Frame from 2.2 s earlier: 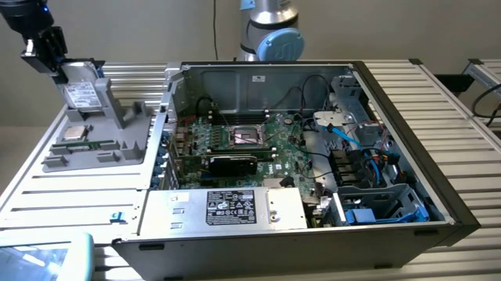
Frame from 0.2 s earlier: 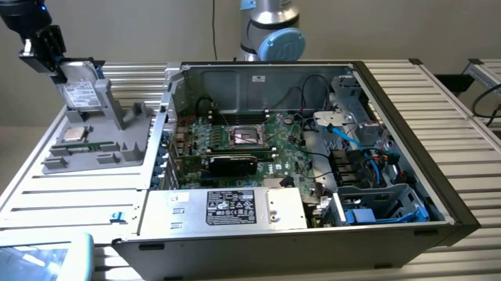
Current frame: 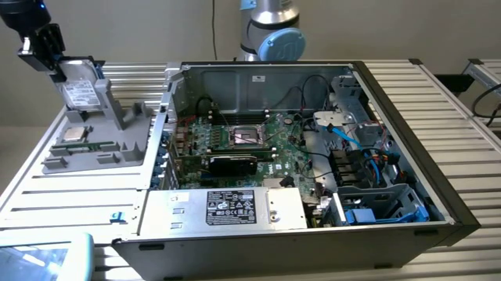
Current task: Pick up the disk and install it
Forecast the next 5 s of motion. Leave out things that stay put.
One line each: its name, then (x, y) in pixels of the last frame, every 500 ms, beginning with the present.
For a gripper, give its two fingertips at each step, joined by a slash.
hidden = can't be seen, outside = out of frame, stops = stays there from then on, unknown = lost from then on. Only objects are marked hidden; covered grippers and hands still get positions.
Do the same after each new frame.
hard disk in blue caddy: (80, 84) (78, 80) (76, 75) (73, 68) (71, 59) (69, 51) (69, 43) (71, 35) (73, 27) (77, 21) (83, 17)
gripper: (65, 74)/(61, 81) (63, 71)/(59, 78) (60, 66)/(56, 72) (56, 58)/(52, 65) (52, 49)/(47, 56) (49, 39)/(44, 45) (48, 29)/(42, 35) (48, 18)/(42, 24) (51, 9)/(46, 15) (56, 3)/(51, 9) outside/(57, 4)

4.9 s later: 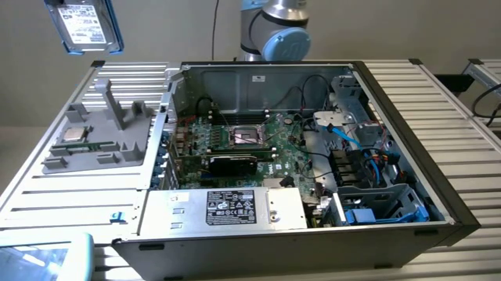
hard disk in blue caddy: (82, 18) (89, 16) (96, 14) (105, 15) (114, 16) (124, 16) (135, 18) (146, 19) (157, 21) (168, 22) (178, 24)
gripper: outside/(56, 5) outside/(63, 2) outside outside/(78, 0) outside/(88, 1) outside/(99, 2) outside/(111, 3) outside/(123, 4) outside/(135, 6) (148, 0)/(146, 7) (159, 2)/(157, 9)

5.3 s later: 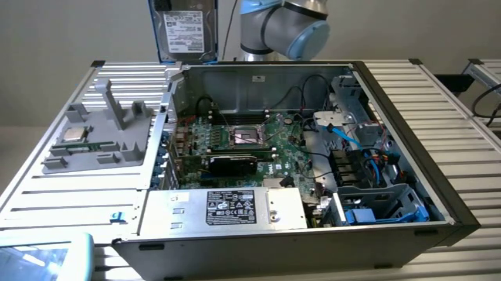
hard disk in blue caddy: (185, 25) (193, 28) (201, 30) (212, 33) (221, 36) (227, 39) (231, 40) (234, 41) (239, 41) (244, 42) (249, 44)
gripper: (164, 3)/(162, 10) (172, 6)/(171, 13) (180, 8)/(179, 15) (192, 10)/(192, 18) (199, 13)/(199, 21) (204, 17)/(205, 25) (210, 18)/(211, 26) (210, 18)/(211, 26) (216, 18)/(217, 26) (222, 19)/(223, 27) (226, 21)/(227, 30)

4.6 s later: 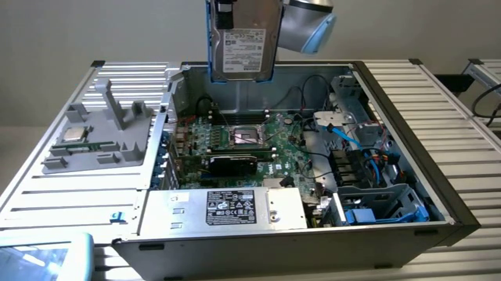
hard disk in blue caddy: (245, 42) (250, 44) (256, 46) (268, 47) (279, 48) (288, 50) (295, 53) (304, 58) (316, 62) (322, 67) (325, 71)
gripper: (223, 20)/(224, 28) (227, 22)/(228, 30) (232, 24)/(234, 32) (243, 24)/(245, 33) (256, 25)/(259, 34) (268, 26)/(272, 35) (274, 29)/(278, 38) (279, 34)/(284, 43) (292, 39)/(297, 49) (298, 44)/(304, 55) (300, 48)/(306, 59)

